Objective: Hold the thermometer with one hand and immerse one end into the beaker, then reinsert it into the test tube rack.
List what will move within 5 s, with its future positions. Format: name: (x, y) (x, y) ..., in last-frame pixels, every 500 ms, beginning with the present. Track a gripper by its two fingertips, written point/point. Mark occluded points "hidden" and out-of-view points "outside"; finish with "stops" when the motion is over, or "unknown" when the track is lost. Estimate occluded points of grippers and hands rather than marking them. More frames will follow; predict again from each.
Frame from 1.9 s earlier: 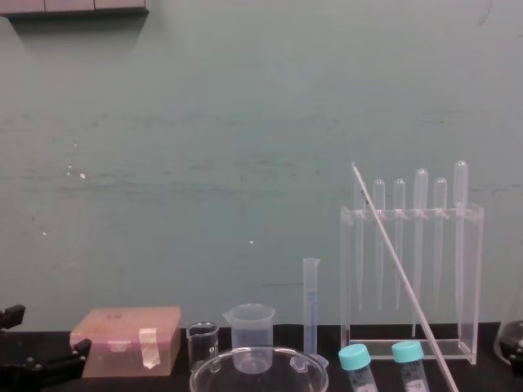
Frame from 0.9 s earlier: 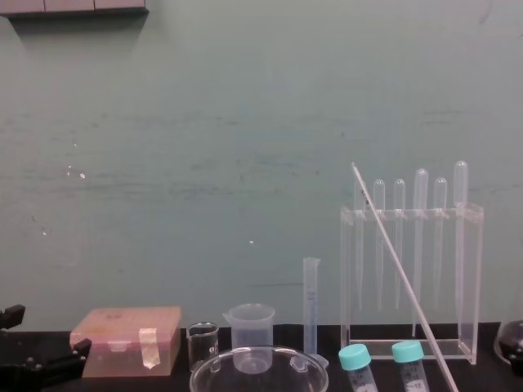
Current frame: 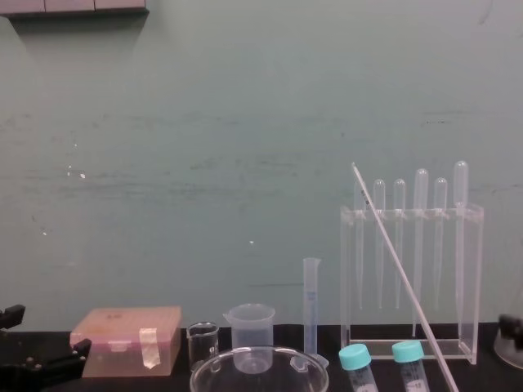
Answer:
glass thermometer: (406, 279) (406, 279) (406, 279) (406, 279) (406, 279) (406, 279) (407, 279) (421, 260) (425, 208) (426, 150) (336, 136)
right gripper: (518, 336)/(503, 324) (453, 228)/(464, 226) (353, 225)/(379, 220) (345, 229)/(381, 221) (345, 230)/(382, 222) (358, 227)/(376, 222) (363, 226)/(372, 223) (379, 190)/(387, 189) outside outside outside

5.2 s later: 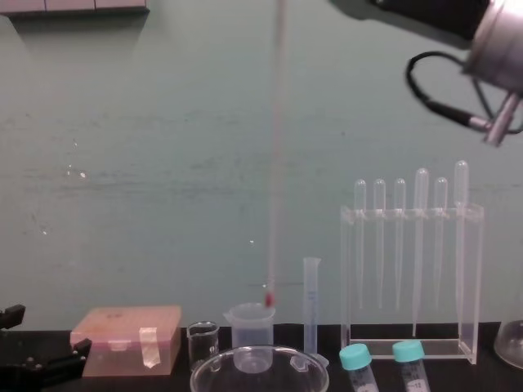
glass thermometer: (275, 143) (246, 198) (248, 237) stops
right gripper: outside (212, 100)/(220, 102) (214, 166)/(221, 164) (212, 165)/(220, 163) (210, 166)/(217, 164) (212, 168)/(219, 166) stops

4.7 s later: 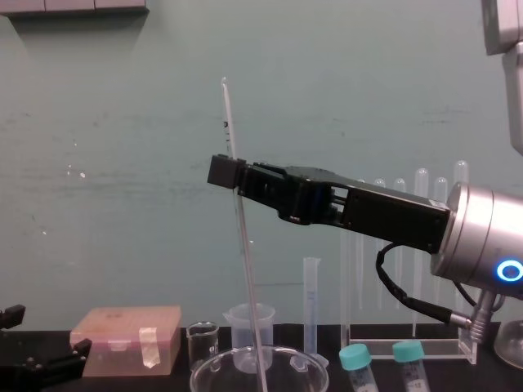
glass thermometer: (245, 239) (244, 239) (243, 240) (243, 241) (244, 241) (246, 241) (246, 242) (249, 229) (294, 132) (365, 161) (435, 189)
right gripper: (212, 169)/(220, 167) (212, 170)/(219, 168) (211, 172)/(218, 170) (211, 173)/(218, 171) (213, 173)/(220, 171) (214, 173)/(222, 171) (214, 173)/(221, 171) (217, 151)/(225, 150) outside outside (434, 89)/(440, 91)

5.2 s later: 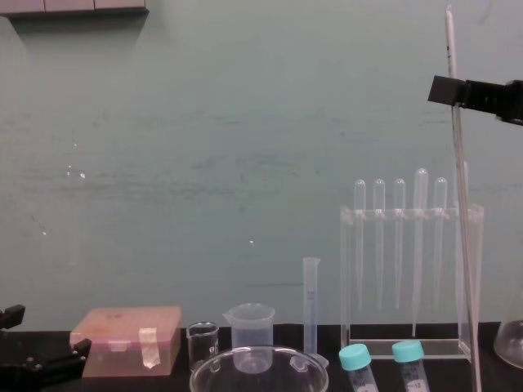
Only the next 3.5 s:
glass thermometer: (463, 201) (464, 217) (446, 249) (445, 261) (406, 277) (397, 281) stops
right gripper: (434, 89)/(440, 91) (436, 118)/(442, 119) (413, 180)/(419, 179) (408, 200)/(414, 198) (402, 202)/(415, 197) (394, 202)/(420, 194) (465, 295)/(466, 284) (506, 356)/(494, 340)

